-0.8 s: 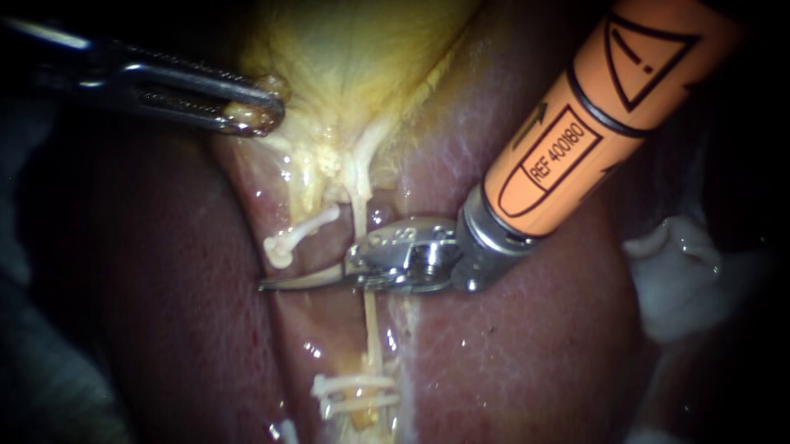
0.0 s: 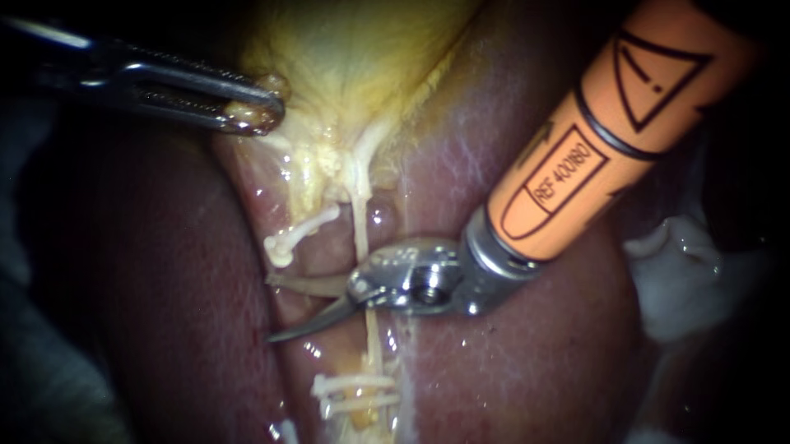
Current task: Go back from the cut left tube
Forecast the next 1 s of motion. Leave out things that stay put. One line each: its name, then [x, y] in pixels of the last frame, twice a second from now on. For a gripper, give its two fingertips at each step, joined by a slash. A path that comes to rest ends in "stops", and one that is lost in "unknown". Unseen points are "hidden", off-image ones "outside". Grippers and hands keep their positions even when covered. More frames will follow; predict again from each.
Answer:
right gripper: [268, 277]/[265, 342] [402, 259]/[407, 335] [497, 212]/[496, 290]

